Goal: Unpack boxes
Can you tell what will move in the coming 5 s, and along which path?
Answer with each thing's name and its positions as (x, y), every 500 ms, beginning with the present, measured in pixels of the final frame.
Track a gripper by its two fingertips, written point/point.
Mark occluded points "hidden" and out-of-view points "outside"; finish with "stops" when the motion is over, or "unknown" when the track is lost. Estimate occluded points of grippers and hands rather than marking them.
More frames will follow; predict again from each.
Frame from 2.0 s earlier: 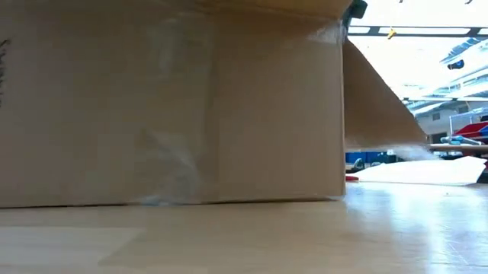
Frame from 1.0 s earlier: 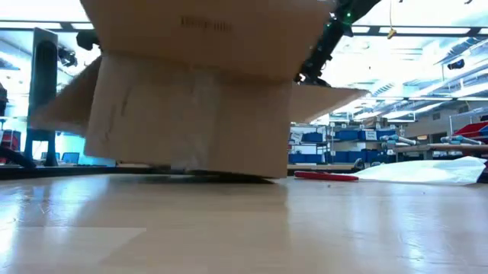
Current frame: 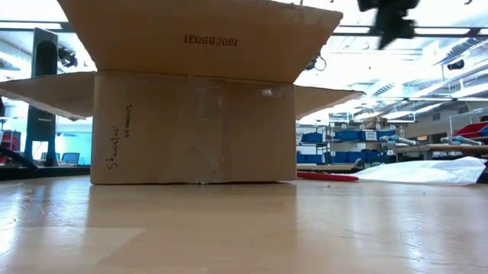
red box cutter: (326, 176) (326, 176) (326, 176) (314, 177) (307, 178) stops
right gripper: (379, 49)/(384, 47) (392, 121)/(406, 129) (413, 184)/(425, 183) (425, 181)/(434, 181) (443, 169)/(449, 170) (351, 113)/(355, 116) (344, 161)/(348, 164) (365, 173)/(371, 176) (380, 183)/(390, 187) (368, 187)/(389, 193) (360, 186)/(374, 190)

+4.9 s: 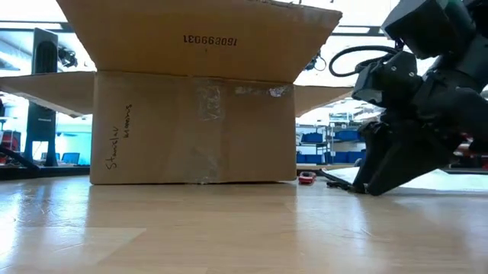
white mesh zipper pouch: (423, 180) (431, 169) (416, 85) (412, 76) (412, 73) (413, 76) (413, 78) (413, 78) (412, 79) stops
right gripper: (357, 190)/(373, 195) (372, 170)/(378, 172) outside outside outside outside outside outside outside outside outside

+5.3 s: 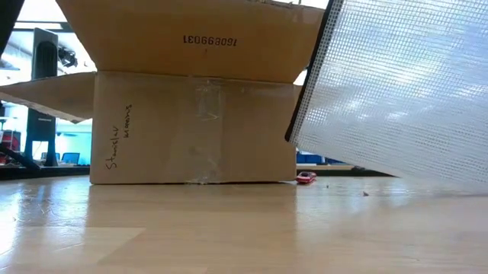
white mesh zipper pouch: (408, 79) (407, 81) (406, 81) (411, 75) (420, 63) (432, 48) (402, 38) (386, 26) (368, 30) (348, 47) (328, 65)

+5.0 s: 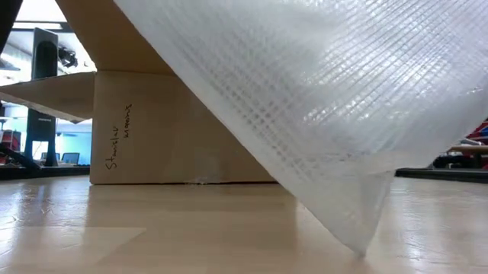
white mesh zipper pouch: (328, 65) (370, 57) (427, 49) (389, 60) (357, 67) (351, 61) (354, 66) (350, 62) (361, 57) (387, 55) (412, 53)

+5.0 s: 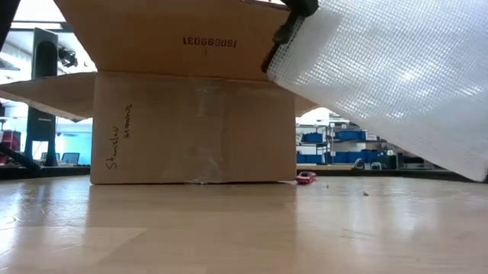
white mesh zipper pouch: (412, 53) (370, 46) (385, 42) (412, 49) (412, 50) (406, 41) (395, 40) (279, 55) (215, 63) (227, 60) (240, 57)

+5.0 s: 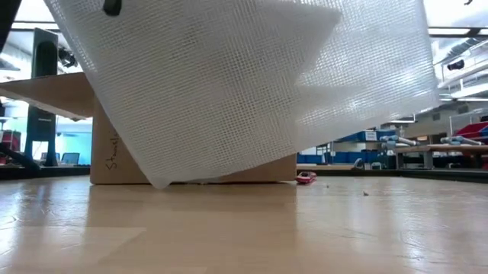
white mesh zipper pouch: (240, 57) (224, 59) (220, 60) (233, 58) (220, 59) (229, 59) (238, 59) (233, 62) (231, 63) (260, 58) (261, 58)

